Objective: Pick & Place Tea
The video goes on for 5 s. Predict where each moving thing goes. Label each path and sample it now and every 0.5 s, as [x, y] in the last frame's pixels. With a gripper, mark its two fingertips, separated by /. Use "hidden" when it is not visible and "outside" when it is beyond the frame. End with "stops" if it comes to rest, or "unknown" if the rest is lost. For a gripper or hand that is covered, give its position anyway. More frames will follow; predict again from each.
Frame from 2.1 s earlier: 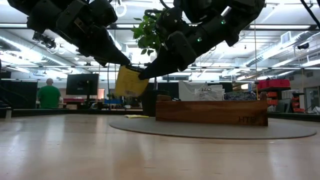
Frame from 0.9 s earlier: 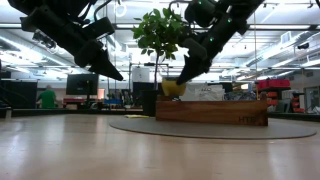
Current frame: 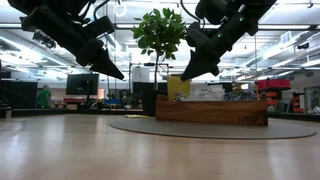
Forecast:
yellow tea packet: [178, 87] [181, 94] [180, 100] [178, 103] [175, 105] stops
robot's left gripper: [122, 77]/[123, 78] [123, 76]/[124, 77] [124, 76]/[126, 77] [125, 75]/[126, 77] [133, 77]/[134, 76] [134, 75]/[136, 75] stops
robot's right gripper: [182, 79]/[182, 79] [184, 87]/[184, 87] [184, 92]/[186, 93] [185, 80]/[188, 82] [193, 79]/[195, 82] [188, 88]/[191, 91] [180, 101]/[183, 103] [184, 111]/[187, 110] [186, 116]/[189, 117] [188, 118]/[188, 118] [198, 112]/[198, 112]

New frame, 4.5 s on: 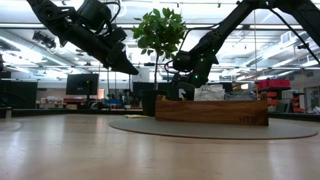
dark patterned tea packet: hidden hidden hidden hidden hidden hidden [191, 92] [182, 74] [171, 64] [160, 53] [154, 52]
robot's left gripper: [136, 74]/[138, 73] [135, 74]/[138, 73] [135, 74]/[138, 73] [135, 74]/[137, 74] [135, 75]/[137, 75] [135, 74]/[137, 74] [137, 72]/[139, 71] [141, 67]/[143, 64] [143, 58]/[144, 54] [144, 54]/[145, 50] [144, 53]/[145, 49]
robot's right gripper: [188, 118]/[189, 118] [197, 111]/[197, 111] [199, 111]/[200, 110] [196, 112]/[202, 111] [199, 117]/[202, 117] [201, 111]/[202, 111] [200, 95]/[201, 95] [184, 78]/[184, 78] [168, 62]/[168, 62] [167, 59]/[167, 59] [159, 49]/[159, 49]

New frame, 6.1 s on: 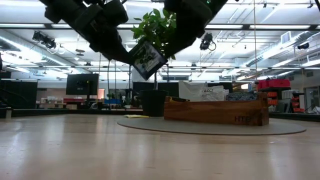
dark patterned tea packet: [146, 58] [146, 62] [150, 58] [154, 57] [167, 56] [196, 58] [226, 64] [239, 74] [239, 87] [240, 95] [242, 98]
robot's left gripper: [133, 64]/[132, 64] [133, 65]/[133, 65] [136, 61]/[136, 61] [139, 57]/[139, 57] [144, 51]/[144, 49] [138, 44]/[138, 42] stops
robot's right gripper: [167, 54]/[167, 57] [149, 31]/[150, 36] [147, 39]/[149, 44] [151, 45]/[151, 45] [161, 46]/[161, 46] [198, 49]/[198, 49] [230, 54]/[230, 54] [242, 65]/[242, 65] [240, 77]/[240, 77] [241, 88]/[242, 89] [238, 77]/[244, 80]

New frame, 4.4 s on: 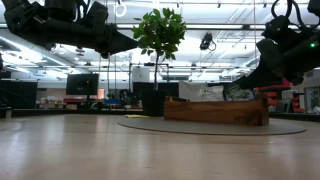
dark patterned tea packet: [239, 95] [242, 97] [242, 98] [242, 98] [241, 97] [241, 97] [243, 99] [245, 103] stops
robot's right gripper: [240, 85]/[241, 85] [239, 82]/[244, 84] [233, 76]/[238, 81] [233, 78]/[236, 85] [239, 81]/[239, 84] [239, 83]/[239, 83] [248, 81]/[248, 81] [251, 95]/[252, 95] [243, 69]/[248, 73] [240, 86]/[247, 88] [241, 105]/[249, 109]

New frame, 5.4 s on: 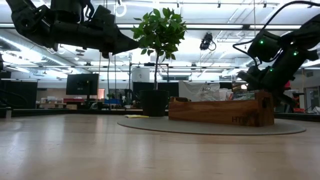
yellow tea packet: hidden hidden hidden hidden hidden hidden hidden hidden hidden [196, 66] [193, 59]
robot's left gripper: [138, 46]/[139, 45] [138, 49]/[139, 48] [138, 49]/[139, 48] [138, 49]/[139, 48] [138, 49]/[139, 48] [138, 49]/[139, 48] [138, 49]/[139, 48] [138, 49]/[139, 46] [155, 57]/[155, 53] [170, 58]/[173, 48] [173, 61]/[177, 49]
robot's right gripper: [244, 111]/[253, 115] [242, 115]/[251, 120] [232, 115]/[240, 121] [232, 114]/[238, 116] [234, 123]/[238, 123] [232, 114]/[232, 114] [230, 94]/[230, 94] [217, 69]/[217, 69] [208, 65]/[208, 65] [202, 60]/[202, 60] [198, 53]/[198, 53]

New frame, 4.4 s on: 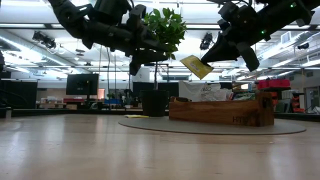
yellow tea packet: [197, 67] [193, 60] [190, 58] [186, 61] [182, 62] [180, 66] [183, 59] [186, 53] [187, 48] [189, 53] [194, 60]
robot's left gripper: [167, 58]/[169, 51] [174, 59]/[177, 46] [173, 62]/[177, 51] [173, 63]/[176, 52] [175, 57]/[175, 55] [174, 60]/[174, 59] [176, 54]/[176, 54] [180, 41]/[180, 41] [180, 42]/[180, 42] [178, 47]/[178, 46] [172, 61]/[173, 60]
robot's right gripper: [202, 61]/[202, 61] [200, 56]/[200, 56] [192, 54]/[192, 54] [192, 54]/[192, 54] [188, 51]/[188, 51] [191, 37]/[191, 36] [198, 40]/[197, 45] [196, 36]/[195, 42] [196, 37]/[195, 38] [197, 42]/[197, 42] [202, 49]/[202, 49]

